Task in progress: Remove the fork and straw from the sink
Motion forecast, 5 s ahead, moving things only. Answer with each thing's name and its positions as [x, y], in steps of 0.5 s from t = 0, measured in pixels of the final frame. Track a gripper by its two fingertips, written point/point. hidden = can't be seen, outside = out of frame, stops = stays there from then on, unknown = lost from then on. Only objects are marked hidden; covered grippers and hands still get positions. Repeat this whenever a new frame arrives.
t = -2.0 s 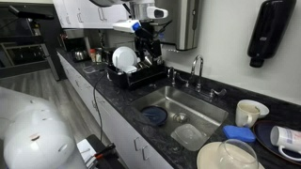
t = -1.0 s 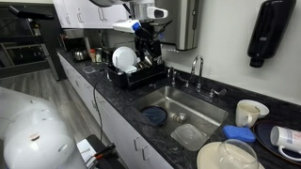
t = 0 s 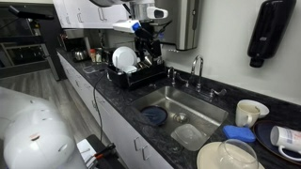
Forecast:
gripper: [156, 65]/[144, 60] [145, 77]/[140, 71] [142, 91]/[143, 83] [145, 102]/[146, 93] [144, 114]/[145, 106] [146, 116]/[146, 108] [147, 118]/[147, 110] [146, 119]/[146, 111] [144, 119]/[144, 114] [144, 118]/[144, 116] [145, 116]/[145, 115]

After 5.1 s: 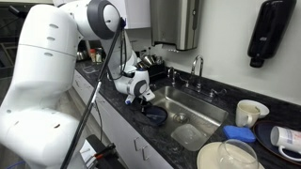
metal fork: [150, 115] [152, 114] [164, 106] [165, 93] [150, 78] [149, 77] [148, 77] [143, 71] [132, 66] [121, 64] [116, 66]
thin straw: [151, 116] [155, 115] [167, 107] [169, 94] [153, 79] [151, 77] [150, 77] [144, 71] [133, 66] [122, 64] [117, 66]
gripper: [145, 116]/[145, 114] [145, 115]/[146, 114] [166, 105]/[167, 103] [166, 88]/[166, 86] [148, 76]/[148, 75] [146, 75]/[146, 74] [144, 73]/[145, 72] [138, 63]/[139, 62] [122, 51]/[123, 50] [113, 45]/[115, 44] [104, 47]/[106, 47]

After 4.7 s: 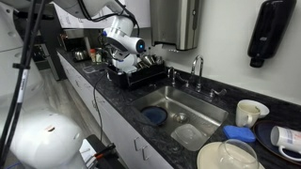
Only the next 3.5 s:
metal fork: [117, 64] [115, 67] [112, 70] [111, 74] [111, 77] stops
thin straw: [118, 64] [116, 67] [113, 70] [112, 74] hidden hidden hidden hidden
gripper: [108, 45]/[109, 45] [105, 48]/[107, 47] [108, 52]/[110, 51] [112, 60]/[113, 59] [113, 67]/[116, 66] [111, 68]/[119, 64] [112, 68]/[120, 63] [120, 69]/[128, 63]

